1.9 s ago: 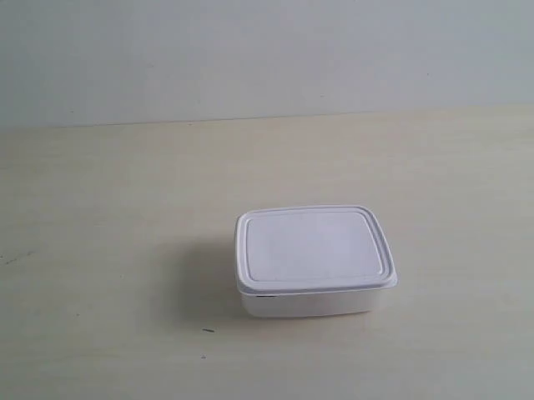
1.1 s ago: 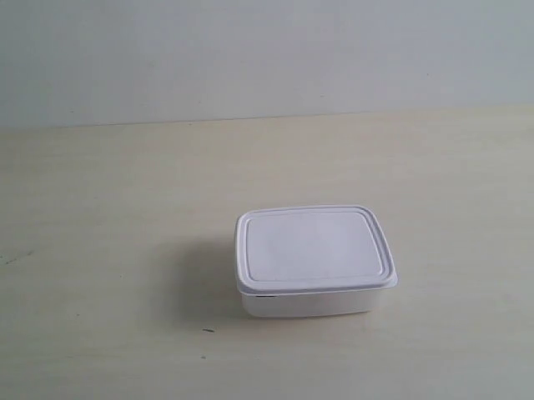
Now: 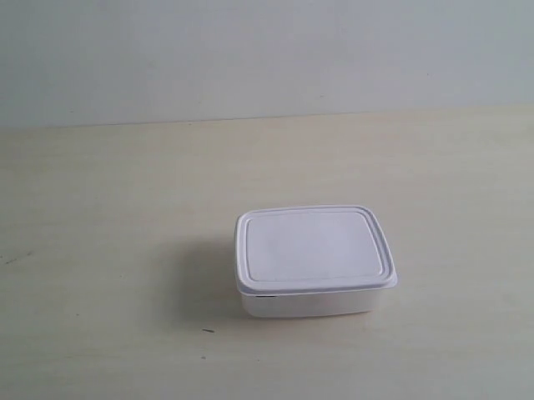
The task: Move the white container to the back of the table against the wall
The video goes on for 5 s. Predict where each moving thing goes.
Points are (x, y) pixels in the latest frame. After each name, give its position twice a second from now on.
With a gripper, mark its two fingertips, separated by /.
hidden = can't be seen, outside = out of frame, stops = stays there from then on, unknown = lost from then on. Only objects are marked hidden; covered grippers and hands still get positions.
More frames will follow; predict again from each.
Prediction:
white lidded container: (315, 261) (315, 261) (315, 261) (315, 261) (315, 261) (315, 261) (315, 261) (314, 255) (313, 244) (312, 227) (311, 209)
robot's left gripper: outside outside (77, 163)/(78, 162) (251, 270)/(253, 271) (260, 343)/(261, 344) (292, 337)/(294, 338) (295, 337)/(296, 338) (269, 310)/(270, 310) (272, 290)/(273, 290) (286, 284)/(287, 284) (285, 242)/(286, 243)
robot's right gripper: outside outside outside (425, 216)/(426, 216) (344, 332)/(344, 332) (340, 339)/(341, 339) (336, 322)/(337, 322) (324, 297)/(324, 297) (317, 295)/(318, 295) (351, 271)/(352, 271) (331, 245)/(332, 245)

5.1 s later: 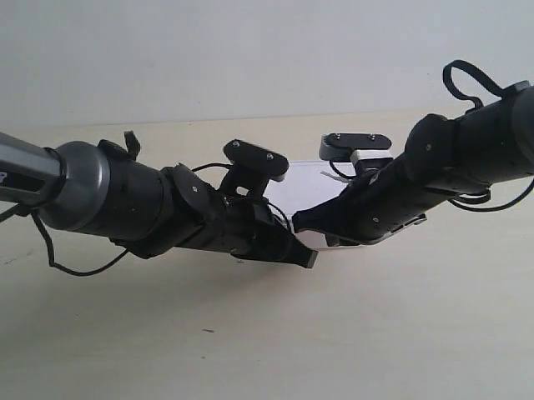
white lidded container: (311, 205) (310, 183) (305, 162) (300, 145) (295, 132) (293, 122) stops
robot's left gripper: (284, 240)/(285, 241) (283, 215)/(284, 215) (283, 194)/(284, 194) (282, 176)/(283, 176) (287, 183)/(287, 184) (273, 189)/(274, 189) (264, 187)/(264, 187) (239, 198)/(239, 199) (192, 124)/(193, 125) (127, 104)/(128, 105) (9, 241)/(10, 244)
robot's right gripper: (327, 242)/(328, 242) (324, 216)/(325, 216) (320, 191)/(320, 191) (313, 181)/(313, 181) (303, 167)/(303, 167) (294, 142)/(294, 142) (294, 147)/(295, 147) (305, 145)/(306, 145) (333, 105)/(333, 105) (497, 87)/(498, 87) outside

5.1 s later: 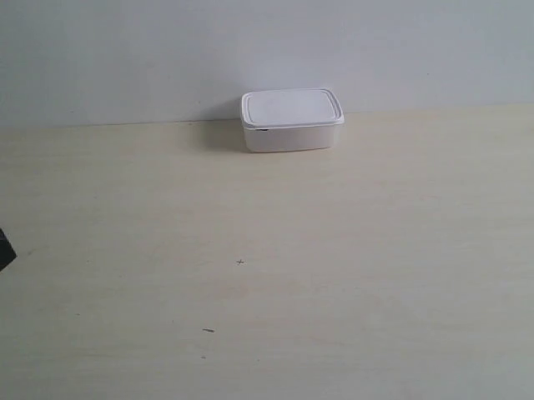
robot's left gripper: (5, 239)/(7, 240) outside outside outside outside outside outside outside outside outside outside

